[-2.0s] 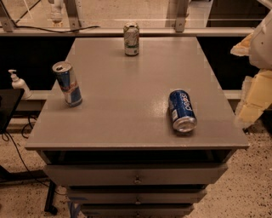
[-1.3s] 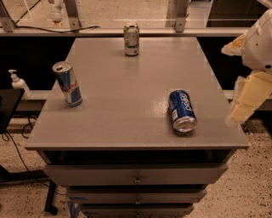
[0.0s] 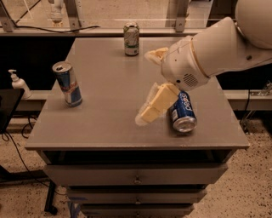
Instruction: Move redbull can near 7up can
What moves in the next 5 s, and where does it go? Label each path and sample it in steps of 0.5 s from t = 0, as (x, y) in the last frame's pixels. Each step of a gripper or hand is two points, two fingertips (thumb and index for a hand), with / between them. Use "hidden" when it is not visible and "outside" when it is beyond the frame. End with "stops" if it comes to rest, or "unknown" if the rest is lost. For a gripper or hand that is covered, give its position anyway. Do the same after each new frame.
Red Bull can: (68, 84) (68, 84) (68, 84) (68, 84) (68, 84) (68, 84) (66, 84) (78, 79) (106, 65) (106, 64) (116, 53)
robot gripper: (139, 122)/(146, 56) (133, 119)/(141, 54) (110, 116)/(123, 57) (86, 114)/(103, 61) (67, 113)/(88, 64) (54, 107)/(76, 64) (51, 93)/(65, 72) (64, 85)/(77, 67) (93, 69)/(105, 52) (93, 68)/(105, 51) (103, 57)/(115, 41)

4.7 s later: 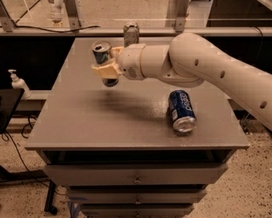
Red Bull can: (106, 63) (120, 48) (133, 41) (145, 38) (147, 37) (146, 36) (150, 38) (149, 41) stops
robot gripper: (93, 68)/(105, 51) (108, 52)/(121, 36) (121, 44)/(134, 30) (133, 40)/(145, 29) (136, 37)/(148, 28) (136, 37)/(147, 28) (139, 40)/(150, 30) (140, 42)/(150, 32) (140, 42)/(150, 33) (138, 44)/(150, 33) (133, 50)/(152, 32)
human hand: outside outside outside (6, 204)/(31, 204) (10, 204)/(36, 204) (14, 205)/(41, 204) (15, 206)/(41, 205) (14, 205)/(38, 201) (12, 205)/(37, 201) (11, 204)/(36, 201) outside

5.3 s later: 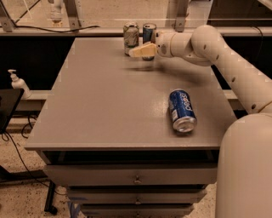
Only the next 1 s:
robot gripper: (130, 53)/(153, 32) (140, 53)/(170, 29) (153, 52)/(186, 25)

